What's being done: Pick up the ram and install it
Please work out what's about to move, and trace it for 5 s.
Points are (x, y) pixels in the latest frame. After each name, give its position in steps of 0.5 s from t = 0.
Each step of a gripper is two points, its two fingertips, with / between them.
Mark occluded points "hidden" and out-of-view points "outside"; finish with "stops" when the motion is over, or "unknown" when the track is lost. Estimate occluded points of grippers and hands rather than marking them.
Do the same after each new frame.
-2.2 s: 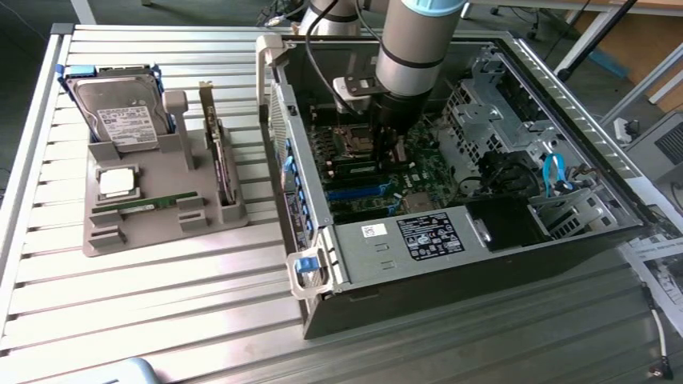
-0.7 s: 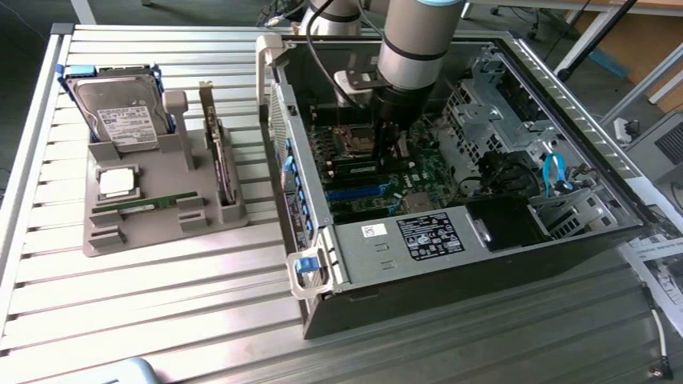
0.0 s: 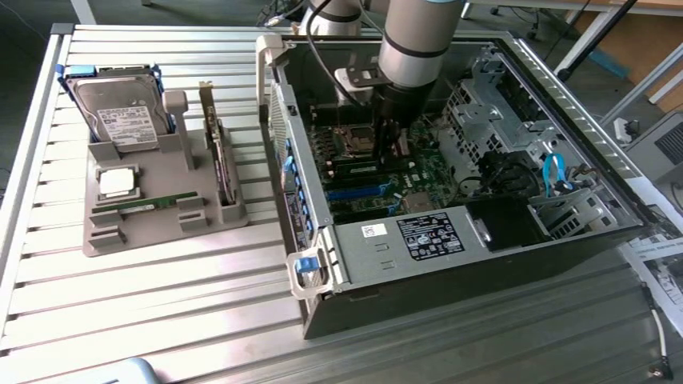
gripper: (367, 214)/(368, 226) (367, 217)/(367, 222) (368, 219)/(368, 219) (370, 219)/(370, 219) (374, 219)/(374, 220) (379, 220)/(379, 220) (382, 220)/(382, 220) (385, 220)/(385, 220) (389, 220)/(389, 221) (393, 220)/(393, 221) (398, 221)/(398, 221)

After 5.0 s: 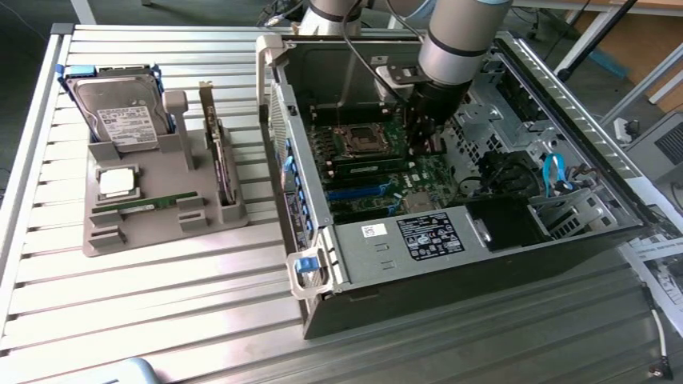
gripper: (398, 221)/(398, 221) (403, 221)/(403, 221) (409, 221)/(409, 221) (410, 221)/(410, 222) (406, 221)/(406, 221) (407, 221)/(407, 222) (415, 222)/(415, 222) (424, 222)/(424, 222) (431, 222)/(431, 223) stops

